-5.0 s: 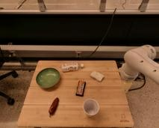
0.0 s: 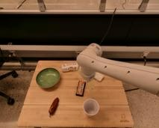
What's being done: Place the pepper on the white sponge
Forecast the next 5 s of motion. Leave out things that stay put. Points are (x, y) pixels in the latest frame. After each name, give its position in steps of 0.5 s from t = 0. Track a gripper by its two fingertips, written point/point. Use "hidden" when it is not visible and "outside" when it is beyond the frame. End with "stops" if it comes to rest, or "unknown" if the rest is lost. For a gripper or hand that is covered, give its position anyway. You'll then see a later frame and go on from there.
robot's right gripper: (91, 91)/(80, 76) (84, 90)/(72, 77) (79, 91)/(67, 79) (74, 92)/(60, 81) (67, 95)/(53, 84) (62, 98)/(48, 88) (64, 99)/(49, 91) (64, 100)/(50, 92) (64, 101)/(50, 93) (64, 101)/(50, 94) (63, 107)/(48, 100)

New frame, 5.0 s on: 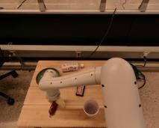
dark red pepper: (53, 108) (56, 105) (59, 103) (62, 100) (65, 98) (68, 96) (70, 93) (73, 91) (76, 89) (79, 86) (82, 84)
robot's right gripper: (63, 107)/(48, 100) (59, 109)/(50, 105) (58, 104)/(56, 104) (62, 99)/(61, 99) (67, 94)/(63, 92) (71, 90)/(70, 90) (74, 89)/(73, 88) (77, 88)/(76, 87) (79, 86)/(79, 86) (81, 85)/(80, 85) (84, 84)/(83, 83)

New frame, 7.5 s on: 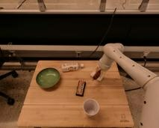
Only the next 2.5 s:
robot's right gripper: (98, 76)/(97, 75) (97, 75)/(97, 75) (97, 75)/(97, 74) (99, 77)/(95, 71) (100, 80)/(92, 68) (101, 79)/(93, 67)

